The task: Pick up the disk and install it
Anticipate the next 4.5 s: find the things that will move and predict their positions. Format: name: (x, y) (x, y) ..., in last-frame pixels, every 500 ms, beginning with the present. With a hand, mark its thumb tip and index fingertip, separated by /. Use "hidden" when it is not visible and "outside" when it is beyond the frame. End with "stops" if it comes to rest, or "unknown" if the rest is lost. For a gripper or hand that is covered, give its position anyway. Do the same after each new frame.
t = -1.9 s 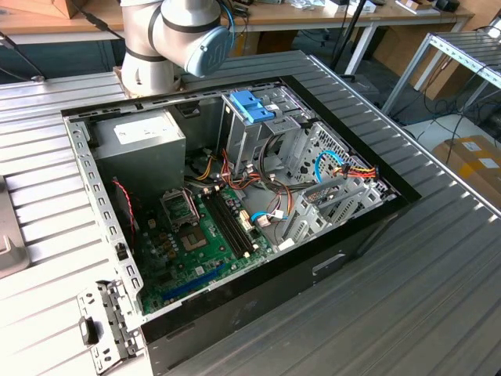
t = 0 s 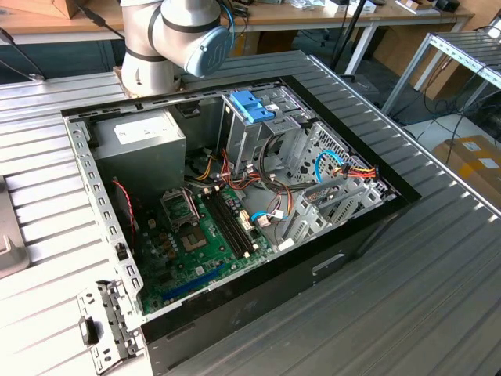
human hand: outside outside outside outside (498, 30)/(488, 31) (493, 35)/(496, 39) outside outside outside outside

